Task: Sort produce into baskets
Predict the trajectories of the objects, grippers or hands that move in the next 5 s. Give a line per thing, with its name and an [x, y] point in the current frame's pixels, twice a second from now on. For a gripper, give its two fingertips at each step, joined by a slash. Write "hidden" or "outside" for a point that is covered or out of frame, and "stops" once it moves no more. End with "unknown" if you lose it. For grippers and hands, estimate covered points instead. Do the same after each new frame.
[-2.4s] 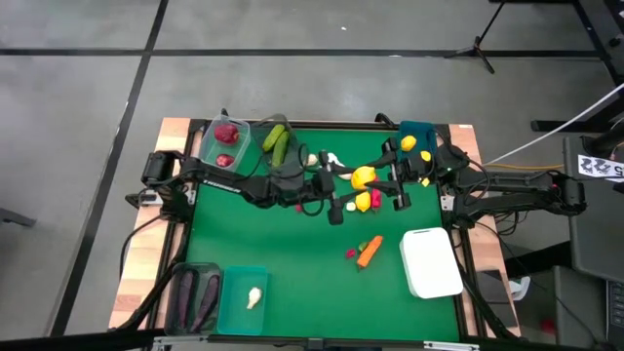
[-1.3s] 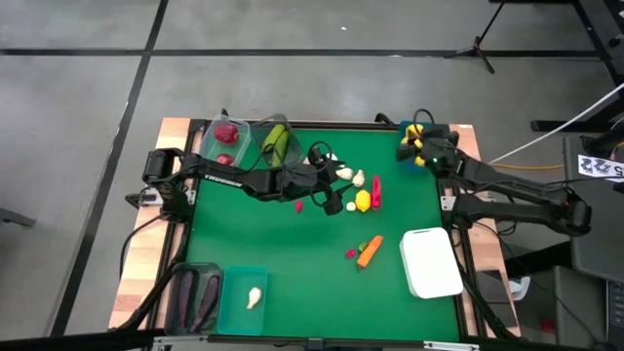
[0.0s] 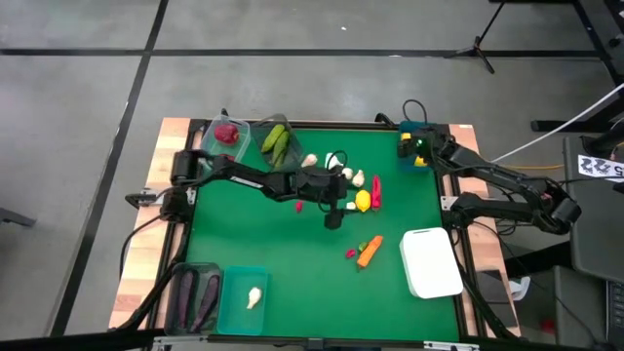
yellow lemon: [363, 201] [363, 200] [363, 198] [363, 196] [365, 193] [368, 189] [376, 174] [379, 160] stops
robot's left gripper: [361, 192]/[360, 212] [369, 192]/[369, 211] [364, 189]/[366, 207] [361, 190]/[364, 207] [361, 191]/[364, 205] [366, 184]/[369, 198] [372, 168]/[377, 181] [375, 155]/[378, 164] stops
robot's right gripper: [408, 139]/[427, 138] [407, 140]/[426, 138] [406, 140]/[425, 138] [404, 142]/[422, 139] [395, 142]/[412, 138] [384, 135]/[395, 128] [407, 173]/[406, 149] [393, 178]/[397, 153] [379, 173]/[387, 149] [378, 174]/[386, 149] [371, 171]/[380, 148]

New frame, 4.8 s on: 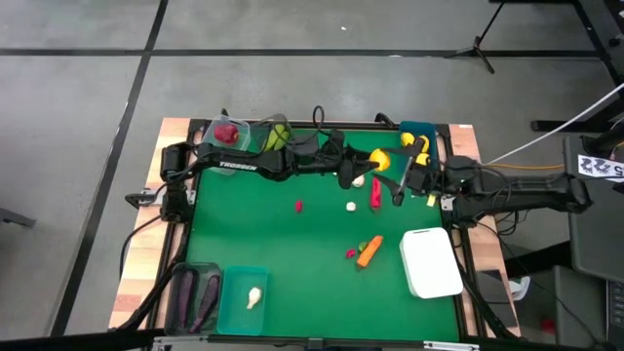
yellow lemon: [379, 160] [379, 160] [380, 160] [389, 154] [411, 139] [425, 132] [427, 136] hidden hidden [409, 158] [409, 158]
robot's left gripper: [375, 156]/[378, 164] [375, 156]/[378, 165] [374, 156]/[378, 165] [374, 159]/[376, 171] [363, 157]/[366, 170] [359, 152]/[360, 166] [331, 138]/[334, 159] [302, 152]/[309, 177] [300, 168]/[308, 191] [301, 171]/[309, 192] [320, 154]/[332, 173]
robot's right gripper: [372, 174]/[381, 150] [373, 166]/[380, 150] [373, 165]/[380, 149] [374, 163]/[381, 148] [397, 137]/[411, 125] [421, 135]/[437, 131] [416, 142]/[431, 140] [408, 152]/[421, 149] [404, 155]/[419, 152] [399, 149]/[419, 144] [400, 150]/[419, 143]

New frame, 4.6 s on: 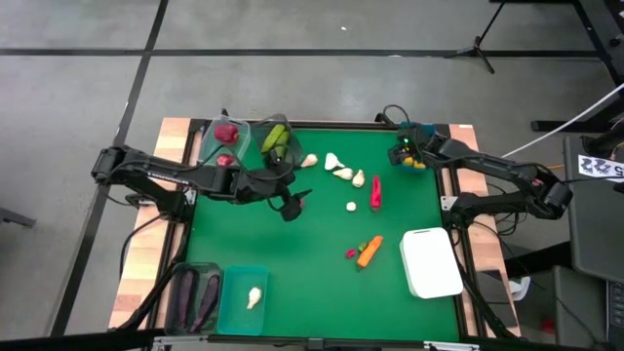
large white garlic bulb: [333, 161] [333, 161] [333, 161] [333, 161] [333, 161] hidden [333, 161] [334, 161] [334, 164] [331, 177] [293, 218]
robot's left gripper: [303, 169]/[312, 190] [319, 153]/[332, 170] [315, 146]/[329, 159] [315, 143]/[329, 154] [323, 145]/[336, 159] [330, 143]/[339, 160] [328, 151]/[337, 167] [329, 155]/[337, 170] [331, 156]/[337, 167] [326, 170]/[331, 183] [285, 205]/[289, 221]

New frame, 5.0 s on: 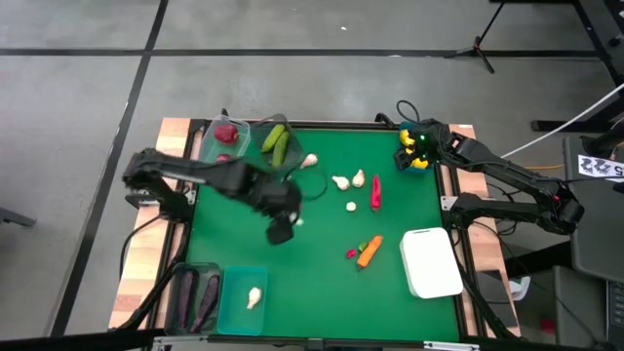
large white garlic bulb: [293, 218] [269, 266] [259, 274] [250, 283] hidden [236, 291] stops
robot's left gripper: [285, 205]/[289, 221] [262, 253]/[267, 270] [242, 274]/[250, 290] [225, 279]/[236, 294] [230, 269]/[242, 288] [252, 236]/[263, 255] [278, 215]/[290, 233] [313, 171]/[321, 190] [332, 157]/[334, 175] [354, 150]/[360, 167] [348, 142]/[352, 161]

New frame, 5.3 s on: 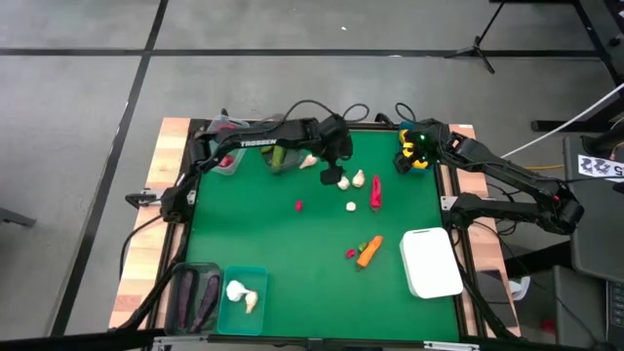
cream garlic bulb: [340, 182] [340, 182] [340, 183] [339, 182] [340, 182] [340, 186] [322, 205] hidden hidden hidden hidden
robot's left gripper: [346, 154]/[346, 173] [349, 168]/[344, 185] [347, 179]/[342, 196] [344, 178]/[341, 190] [344, 182]/[343, 190] [349, 186]/[347, 195] [320, 203]/[318, 213] [277, 257]/[277, 269] [254, 280]/[258, 292] [249, 281]/[252, 292] [244, 275]/[248, 285]
robot's right gripper: [396, 154]/[412, 142] [395, 154]/[410, 142] [394, 154]/[410, 142] [394, 154]/[409, 143] [392, 151]/[407, 139] [392, 151]/[407, 140] [391, 153]/[406, 141] [390, 154]/[405, 142] [387, 158]/[401, 146] stops

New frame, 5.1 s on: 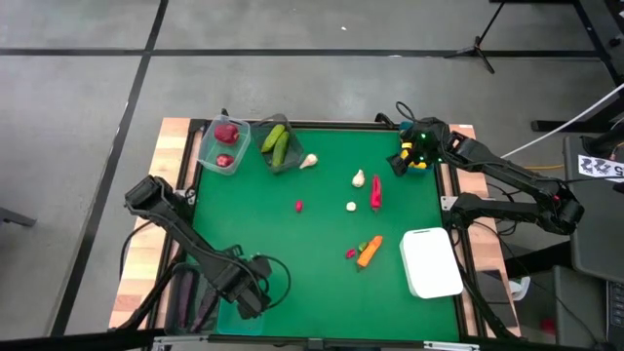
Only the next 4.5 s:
robot's left gripper: [245, 277]/[249, 287] [241, 281]/[244, 292] [248, 278]/[250, 289] [245, 276]/[250, 295] [258, 238]/[265, 255] [290, 186]/[301, 200] [328, 149]/[337, 164] [325, 143]/[334, 154] [343, 172]/[343, 172] [351, 183]/[351, 183]

